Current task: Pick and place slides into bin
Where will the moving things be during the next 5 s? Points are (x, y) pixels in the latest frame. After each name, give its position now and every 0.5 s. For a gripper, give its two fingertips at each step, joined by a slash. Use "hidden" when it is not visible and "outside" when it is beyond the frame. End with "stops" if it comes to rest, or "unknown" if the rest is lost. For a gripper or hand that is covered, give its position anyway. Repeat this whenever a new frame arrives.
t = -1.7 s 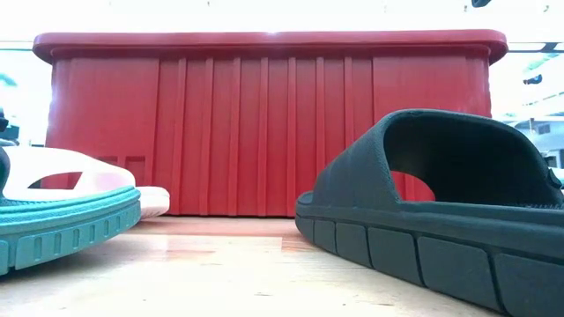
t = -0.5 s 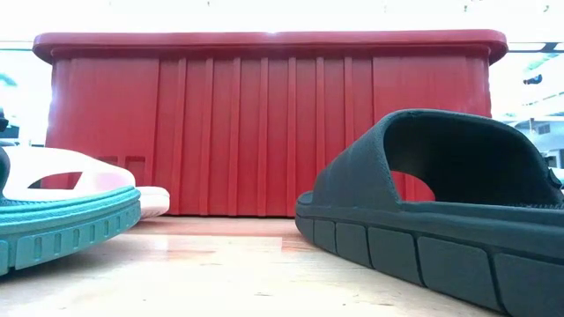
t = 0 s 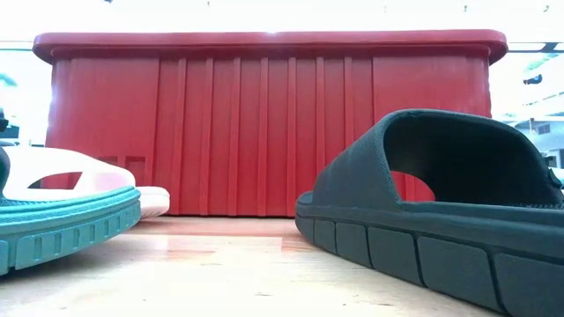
red plastic bin: (268, 125) (268, 125) (268, 125) (268, 125) (268, 125) (268, 125) (268, 125) (246, 124) (230, 124) stops
right gripper: outside outside (548, 53)/(561, 55) (514, 64)/(526, 63) (480, 75)/(491, 70) (478, 112)/(491, 109) (477, 148)/(492, 147) (456, 167)/(472, 167) (441, 170)/(457, 170) (439, 171)/(455, 171) (461, 167)/(476, 166)

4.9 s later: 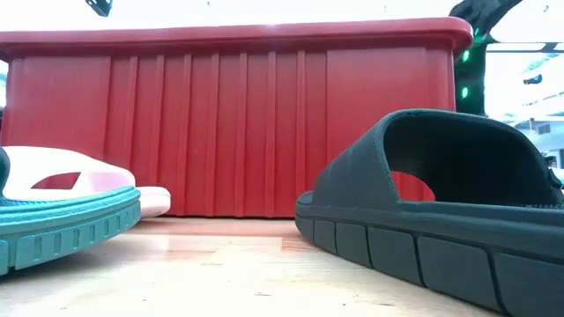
right gripper: (454, 174)/(470, 174) (489, 136)/(501, 135) (489, 143)/(502, 142) (480, 160)/(495, 160) (517, 156)/(532, 153) (539, 155)/(550, 153) outside outside outside outside outside
left gripper: (100, 15)/(107, 16) (100, 15)/(107, 16) (100, 15)/(107, 16) (100, 16)/(107, 17) (97, 19)/(105, 21) (95, 22)/(104, 24) stops

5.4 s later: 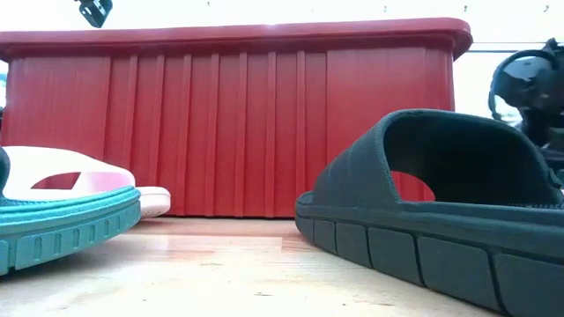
teal slide: (555, 181) (555, 181) (553, 174) (532, 120) (531, 95) hidden hidden hidden hidden hidden hidden
right gripper: outside outside (522, 160)/(535, 158) outside outside outside outside (374, 70)/(394, 70) (364, 106)/(386, 106) (358, 132)/(383, 132) (350, 115)/(383, 115)

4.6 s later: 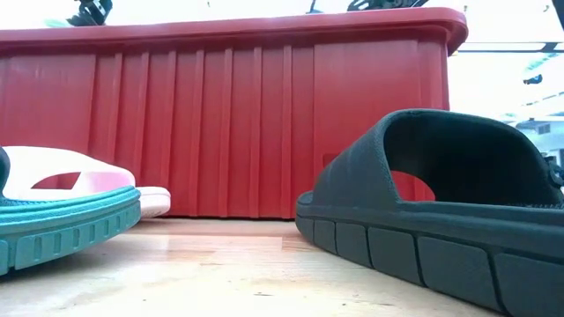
right gripper: (357, 137)/(383, 137) (348, 110)/(383, 110) (348, 70)/(379, 70) outside outside (530, 141)/(543, 140) (493, 168)/(509, 167) (468, 182)/(487, 182) (466, 187)/(486, 187) (472, 186)/(492, 186) (473, 163)/(491, 163)
left gripper: (93, 26)/(101, 27) (90, 33)/(107, 33) (92, 31)/(115, 29) (93, 30)/(115, 28) (93, 30)/(115, 28) (93, 30)/(115, 28) (93, 30)/(115, 28) (94, 31)/(115, 29) (95, 33)/(116, 31) (98, 35)/(118, 33) (99, 37)/(120, 35)

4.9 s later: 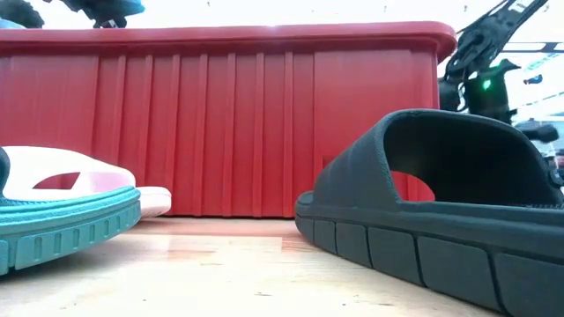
right gripper: (474, 180)/(493, 180) (469, 95)/(479, 92) (335, 31)/(352, 31) (341, 55)/(357, 55) (347, 77)/(363, 77) (354, 79)/(370, 79) (354, 56)/(370, 56) outside outside outside outside
left gripper: (99, 37)/(120, 35) (99, 37)/(120, 35) (99, 37)/(120, 35) (99, 35)/(121, 33) (100, 33)/(122, 31) (101, 30)/(123, 28) (101, 28)/(123, 26) (109, 12)/(121, 10) outside outside outside

